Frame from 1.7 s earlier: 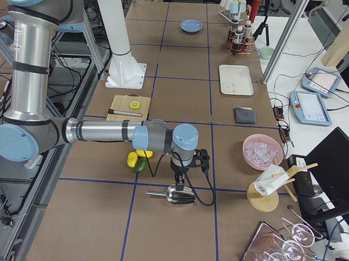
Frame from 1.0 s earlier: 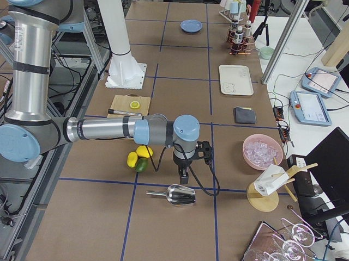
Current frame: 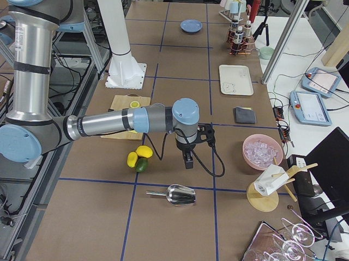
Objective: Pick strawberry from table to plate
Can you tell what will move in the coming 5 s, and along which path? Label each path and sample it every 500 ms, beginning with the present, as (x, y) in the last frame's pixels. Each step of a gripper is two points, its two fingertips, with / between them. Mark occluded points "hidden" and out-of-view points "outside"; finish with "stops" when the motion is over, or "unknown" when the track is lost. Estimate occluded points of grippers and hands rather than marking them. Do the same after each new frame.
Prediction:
blue plate: (191, 26) (191, 26) (191, 26) (191, 26) (191, 26) (191, 26) (191, 27) (191, 28) (197, 28) (195, 40) (190, 57)
robot's left gripper: outside outside (203, 5)/(199, 9) (198, 17)/(197, 19) (195, 20)/(194, 22) (192, 20)/(191, 22) (191, 22)/(190, 24) (192, 23)/(192, 23) (199, 20)/(199, 20) (201, 41)/(200, 41) (191, 64)/(191, 64)

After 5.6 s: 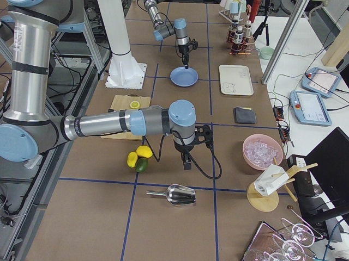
small red strawberry: hidden hidden hidden (179, 139) (179, 139) (179, 139) (179, 139) (179, 139) (179, 139) (182, 127) (184, 115)
robot's left gripper: (187, 68)/(187, 69) (188, 67)/(187, 69) (202, 43)/(197, 48) (215, 7)/(212, 13) outside outside stops
robot's right gripper: (184, 148)/(187, 166) (185, 147)/(188, 165) (191, 141)/(197, 158) (195, 126)/(201, 141) (198, 112)/(202, 126) (192, 107)/(195, 121) (185, 121)/(188, 133) (183, 131)/(185, 143) (181, 131)/(183, 142) (181, 134)/(182, 141) (182, 125)/(183, 129)

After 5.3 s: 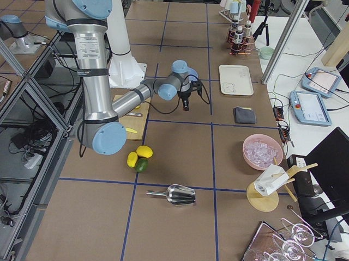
small red strawberry: (185, 109) (184, 96) (183, 83) (183, 76) stops
robot's right gripper: (186, 106)/(187, 110) (186, 77)/(186, 81) (185, 73)/(184, 76) (184, 76)/(183, 78) (185, 76)/(184, 79) (188, 71)/(187, 77) (201, 74)/(202, 84) (212, 104)/(217, 116) (195, 155)/(199, 171) (185, 168)/(187, 187) (181, 167)/(184, 186)

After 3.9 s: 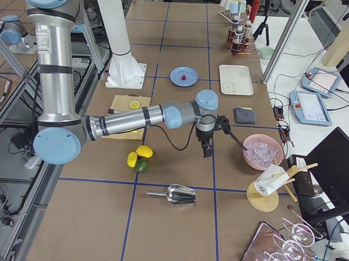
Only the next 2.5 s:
robot's right gripper: (201, 141)/(206, 156) (187, 168)/(189, 187) (182, 167)/(185, 186) stops

